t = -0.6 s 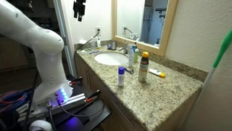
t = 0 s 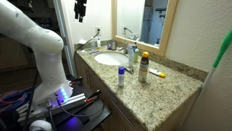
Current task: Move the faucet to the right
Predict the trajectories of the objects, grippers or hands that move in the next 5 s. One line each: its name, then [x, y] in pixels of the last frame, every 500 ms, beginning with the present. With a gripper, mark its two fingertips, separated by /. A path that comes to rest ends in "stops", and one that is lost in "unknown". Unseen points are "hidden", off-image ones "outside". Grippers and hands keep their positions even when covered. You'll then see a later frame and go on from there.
black robot gripper: [76, 19]/[81, 22] [85, 24]/[90, 27] [94, 30]/[99, 32] [103, 35]/[107, 36] [107, 35]/[112, 37] [111, 36]/[116, 38] [116, 36]/[121, 38] [119, 37]/[124, 39] [120, 39]/[126, 41] stops

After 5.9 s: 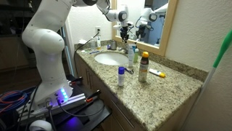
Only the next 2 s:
black robot gripper: [123, 41]/[126, 43] [124, 42]/[126, 43] [125, 42]/[127, 43] [127, 40]/[129, 42] [132, 34]/[136, 35]

